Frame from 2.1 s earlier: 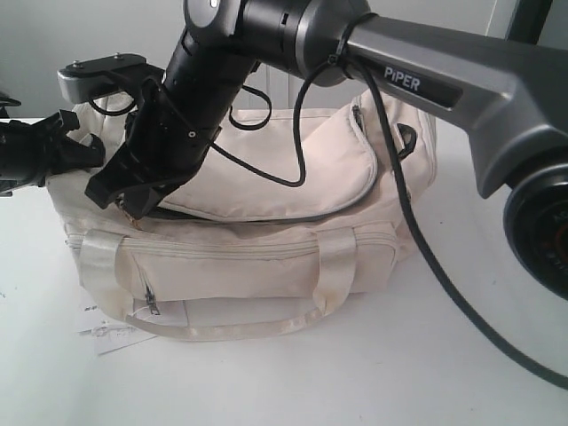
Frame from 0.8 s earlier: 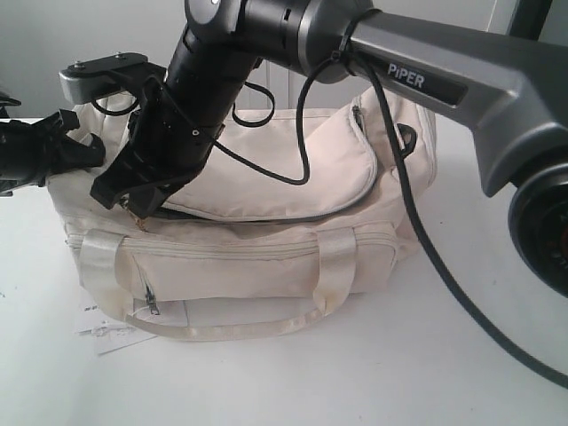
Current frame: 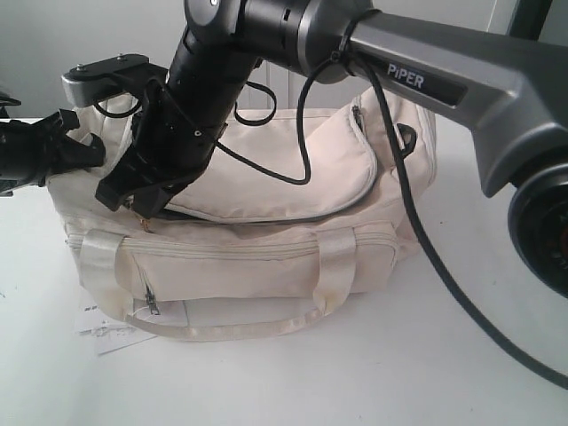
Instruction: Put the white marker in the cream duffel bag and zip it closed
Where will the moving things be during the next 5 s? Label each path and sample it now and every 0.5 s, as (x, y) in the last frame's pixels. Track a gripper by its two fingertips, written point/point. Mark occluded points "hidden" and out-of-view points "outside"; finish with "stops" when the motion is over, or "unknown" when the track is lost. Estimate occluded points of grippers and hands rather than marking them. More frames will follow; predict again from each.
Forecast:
right gripper: (135, 208)/(145, 214) (140, 202)/(151, 209) (145, 199)/(155, 206) (148, 195)/(158, 202) (151, 194)/(162, 201) (158, 198)/(169, 205) (166, 203)/(177, 210) (179, 198)/(191, 206) (196, 200)/(208, 207) (203, 197)/(215, 204) (209, 195)/(222, 202)

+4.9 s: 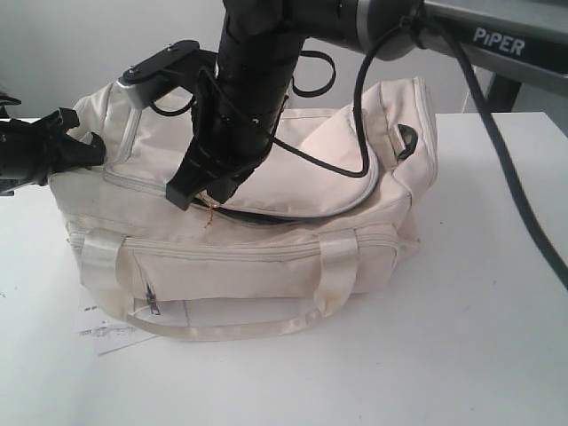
left gripper: (104, 162)/(101, 151) (100, 148)/(98, 138) (94, 128)/(92, 118) (109, 146)/(107, 128) (138, 182)/(135, 155) (164, 215)/(161, 180) (166, 211)/(160, 185) (167, 207)/(159, 190) stops
right gripper: (207, 193)/(219, 201) (214, 202)/(226, 209) (215, 209)/(228, 216) (213, 211)/(225, 220) (212, 212)/(224, 220) (211, 213)/(223, 221) (216, 209)/(228, 216) (221, 206)/(234, 212) (230, 201)/(243, 208) (240, 202)/(252, 209) (252, 205)/(264, 211)

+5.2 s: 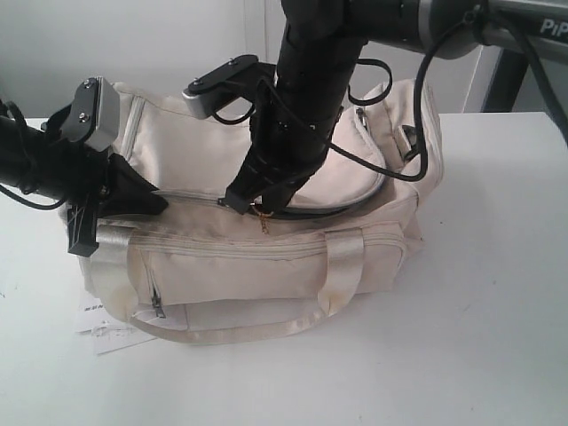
left gripper: (167, 207)/(159, 191) (167, 207)/(159, 191) (167, 207)/(159, 191) (167, 207)/(159, 191) (167, 207)/(159, 191) (167, 205)/(159, 190) (167, 204)/(159, 188) (171, 193)/(163, 177) (178, 179)/(166, 138) (214, 202)/(205, 152) (229, 210)/(218, 167)
right gripper: (260, 202)/(272, 209) (262, 206)/(275, 212) (268, 206)/(282, 212) (277, 207)/(291, 213) (283, 208)/(297, 215) (297, 200)/(311, 208) (304, 200)/(318, 208) (308, 213)/(322, 221) stops

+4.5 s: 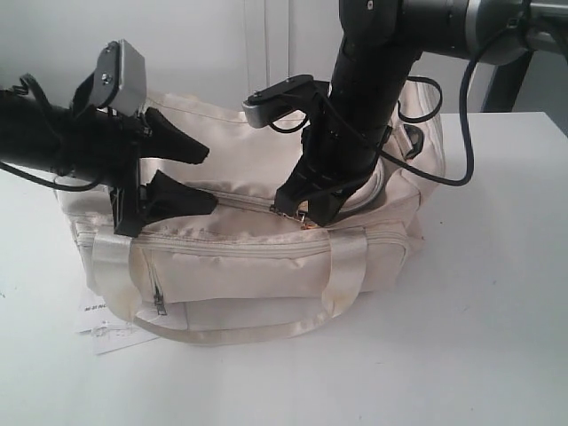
left gripper: (217, 203)/(208, 154) (230, 211)/(218, 167) (233, 210)/(225, 182) (232, 206)/(228, 186) (232, 199)/(227, 179) (231, 195)/(227, 177) stops
right gripper: (307, 214)/(321, 222) (307, 214)/(321, 222) (308, 214)/(322, 222) (311, 214)/(326, 222) (315, 211)/(329, 219) (321, 202)/(335, 210) (336, 196)/(349, 204) (348, 191)/(362, 199) (357, 187)/(371, 196) (364, 184)/(378, 193) (372, 180)/(386, 189)

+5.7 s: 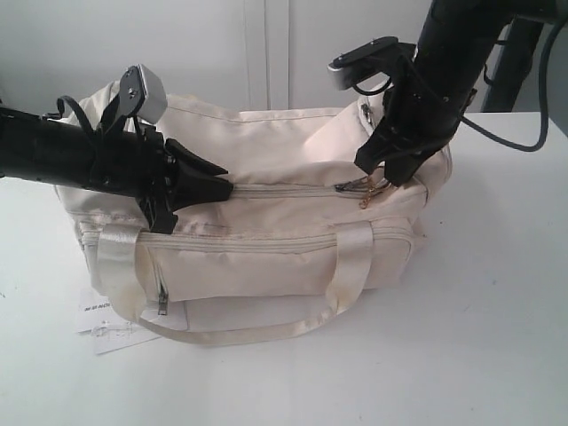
left gripper: (232, 189)/(228, 172) (229, 179)/(224, 166) (229, 180)/(224, 166) (228, 181)/(222, 167) (222, 176)/(217, 162) (220, 176)/(216, 162) (222, 177)/(209, 146) (268, 168)/(250, 136) (306, 158)/(281, 126) (327, 153)/(297, 122) (335, 167)/(315, 141)
right gripper: (383, 175)/(397, 183) (394, 168)/(408, 177) (402, 166)/(416, 175) (413, 160)/(428, 169) (412, 152)/(426, 161) (411, 167)/(423, 178) (406, 159)/(419, 165) (403, 153)/(416, 158) (401, 150)/(414, 154) stops

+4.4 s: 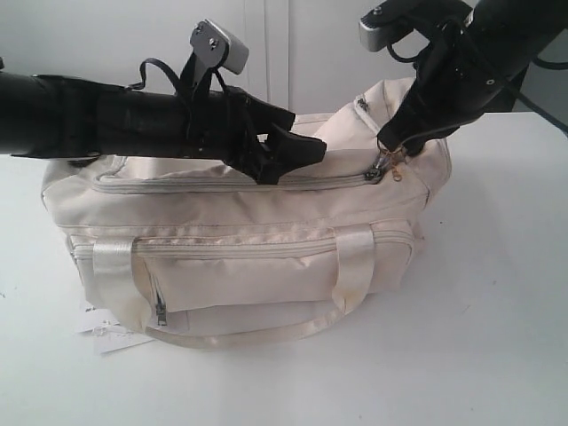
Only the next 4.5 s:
left gripper: (325, 150)/(294, 118) (334, 164)/(312, 137) (334, 170)/(324, 156) (331, 159)/(322, 146) stops
right gripper: (400, 149)/(414, 154) (400, 149)/(414, 154) (398, 149)/(416, 154) (390, 152)/(409, 158) (365, 169)/(375, 178) (377, 188)/(400, 193) (374, 186)/(386, 191) (392, 156)/(403, 158) (399, 140)/(411, 138) (399, 136)/(410, 140)

